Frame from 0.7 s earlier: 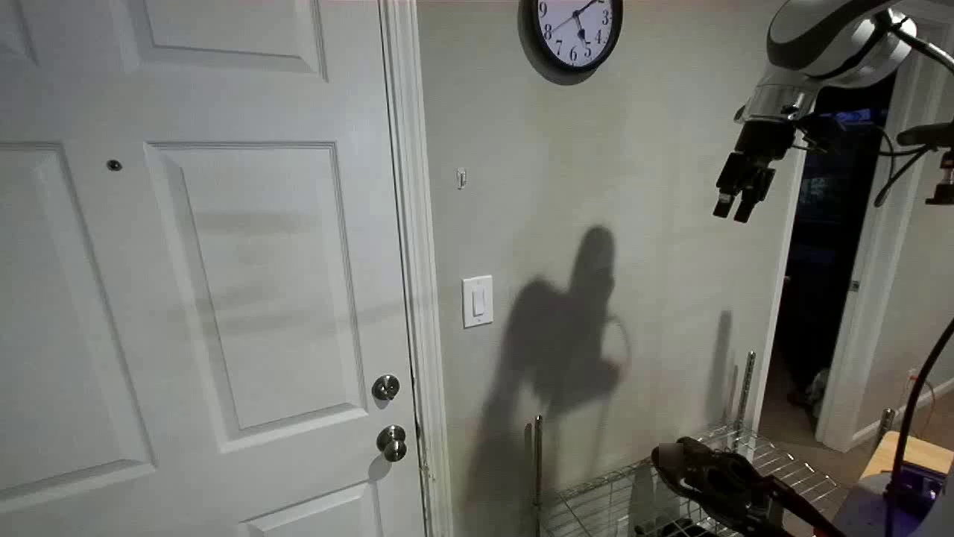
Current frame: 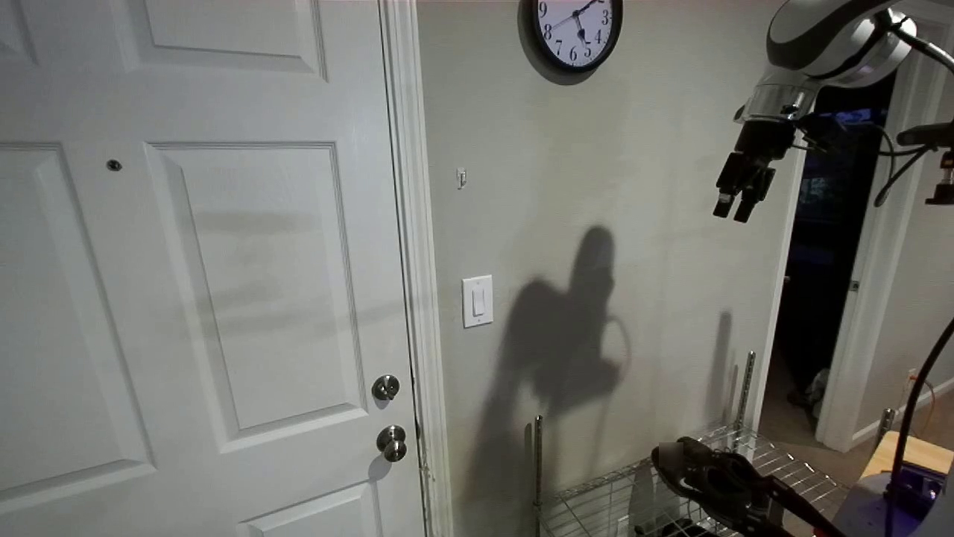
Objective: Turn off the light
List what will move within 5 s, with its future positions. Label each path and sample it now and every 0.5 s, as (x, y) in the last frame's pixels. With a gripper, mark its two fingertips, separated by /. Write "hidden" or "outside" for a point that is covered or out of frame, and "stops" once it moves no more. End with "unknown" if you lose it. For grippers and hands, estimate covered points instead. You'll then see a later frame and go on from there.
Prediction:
black robot gripper: (739, 221)/(720, 215) (671, 244)/(667, 239) (602, 267)/(614, 264) (557, 280)/(569, 278) (532, 295)/(555, 289) (534, 294)/(562, 287) (535, 292)/(569, 285) (535, 292)/(569, 286) (527, 309)/(545, 305) (508, 327)/(512, 325) (501, 328)/(504, 327)

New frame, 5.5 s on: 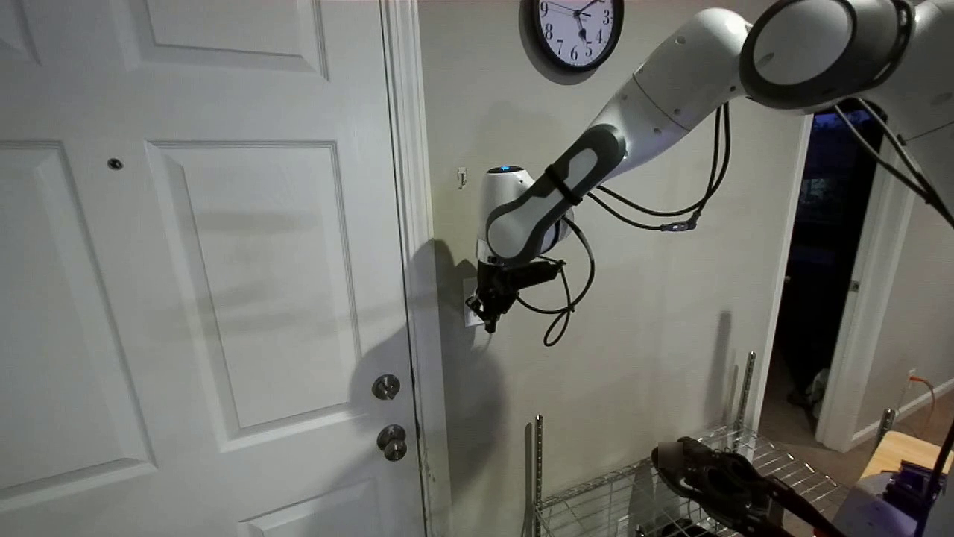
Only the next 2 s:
black robot gripper: (489, 331)/(492, 330) (487, 325)/(490, 323) (485, 319)/(488, 317) (483, 313)/(486, 312) (480, 312)/(483, 310)

